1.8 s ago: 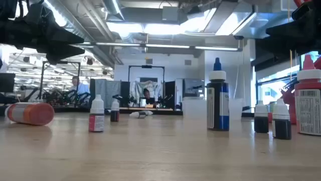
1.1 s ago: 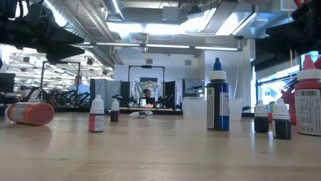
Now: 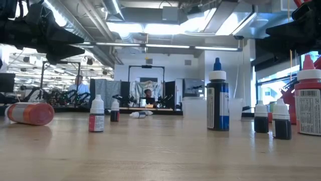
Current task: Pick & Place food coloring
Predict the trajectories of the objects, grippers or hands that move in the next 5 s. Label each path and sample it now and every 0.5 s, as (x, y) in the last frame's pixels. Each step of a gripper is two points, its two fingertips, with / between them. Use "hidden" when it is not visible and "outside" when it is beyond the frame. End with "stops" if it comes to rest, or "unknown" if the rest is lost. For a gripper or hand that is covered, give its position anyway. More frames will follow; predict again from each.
robot's left gripper: (85, 51)/(84, 42) (85, 51)/(84, 42) (85, 51)/(84, 42) (85, 52)/(84, 42) (85, 52)/(84, 42) (81, 55)/(86, 48) (96, 50)/(103, 43) (102, 85)/(112, 83) (105, 106)/(115, 106) (104, 115)/(112, 116) (107, 115)/(111, 115)
robot's right gripper: (266, 32)/(255, 43) (266, 32)/(255, 43) (265, 32)/(255, 43) (253, 45)/(252, 53) (252, 50)/(255, 58) (254, 53)/(259, 60) (256, 54)/(262, 62) stops

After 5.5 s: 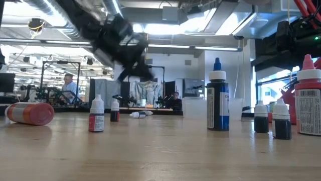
small dark dropper bottle with white cap: (149, 79) (168, 87) (186, 94) (201, 100) (201, 100) (202, 100) (204, 108) (206, 116) stops
robot's left gripper: (154, 77)/(156, 74) (191, 51)/(193, 49) (205, 90)/(206, 89) (200, 102)/(202, 101) (199, 102)/(202, 102) (200, 102)/(202, 101) (200, 102)/(203, 101) (201, 75)/(205, 72) (173, 37)/(175, 32) (149, 63)/(154, 62) (148, 101)/(153, 101)

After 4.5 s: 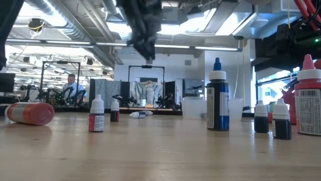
small dark dropper bottle with white cap: (146, 113) (146, 113) (146, 113) (146, 113) (147, 113) (150, 107) (161, 98) (181, 99) (197, 100) hidden hidden
robot's left gripper: (149, 63)/(154, 62) (148, 101)/(153, 101) (145, 109)/(150, 109) (143, 111)/(148, 111) (143, 117)/(148, 117) (145, 116)/(147, 116) (171, 82)/(173, 81) (198, 82)/(200, 81) (193, 103)/(196, 102) (194, 105)/(196, 104) (189, 103)/(193, 102)

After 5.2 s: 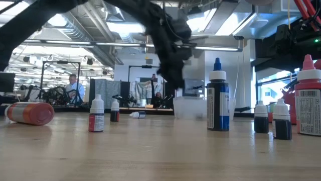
small blue dropper bottle with white cap: (138, 115) (138, 115) (138, 115) (137, 115) (135, 115) (137, 112) (166, 88) (187, 79) (190, 91) (190, 97) (191, 100)
robot's left gripper: (177, 89)/(181, 88) (150, 87)/(154, 86) (139, 107)/(143, 106) (140, 112)/(145, 112) (138, 117)/(142, 118) (139, 117)/(141, 118) (172, 87)/(174, 86) (192, 78)/(194, 77) (193, 92)/(195, 91) (192, 96)/(196, 95) (192, 96)/(197, 95)

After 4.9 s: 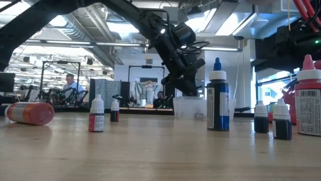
large pink food coloring bottle: (310, 100) (310, 100) (310, 100) (310, 100) (310, 100) (310, 100) (299, 97) (281, 94) (263, 90) (222, 92) (212, 80)
robot's left gripper: (192, 96)/(196, 95) (192, 71)/(197, 69) (171, 75)/(175, 75) (171, 75)/(174, 75) (172, 75)/(175, 75) (172, 75)/(175, 75) (172, 75)/(175, 75) (172, 75)/(175, 75) (163, 79)/(165, 79) (158, 67)/(161, 67) (151, 57)/(154, 57)
robot's right gripper: (256, 57)/(263, 65) (254, 28)/(257, 36) (239, 9)/(237, 18) (283, 22)/(267, 38) outside/(300, 66) outside/(296, 74) outside/(299, 83) (316, 80)/(302, 82) (267, 79)/(264, 80) (221, 79)/(222, 79) (215, 66)/(218, 66)

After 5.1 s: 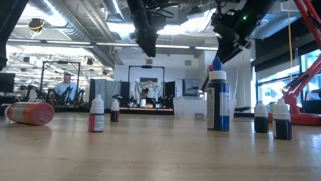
large pink food coloring bottle: (212, 77) (217, 83) (218, 96) (218, 99) hidden hidden hidden hidden hidden hidden hidden
robot's left gripper: (151, 57)/(154, 57) (151, 57)/(154, 57) (151, 57)/(154, 57) (151, 57)/(154, 57) (151, 57)/(154, 57) (150, 57)/(153, 57) (154, 56)/(156, 56) (162, 52)/(165, 52) (171, 47)/(173, 47) (173, 45)/(176, 45) (174, 44)/(177, 44)
robot's right gripper: (214, 66)/(217, 67) (216, 80)/(219, 79) (221, 91)/(225, 90) (219, 92)/(227, 90) (218, 90)/(226, 88) (224, 75)/(231, 78) (270, 52)/(266, 65) outside outside outside outside

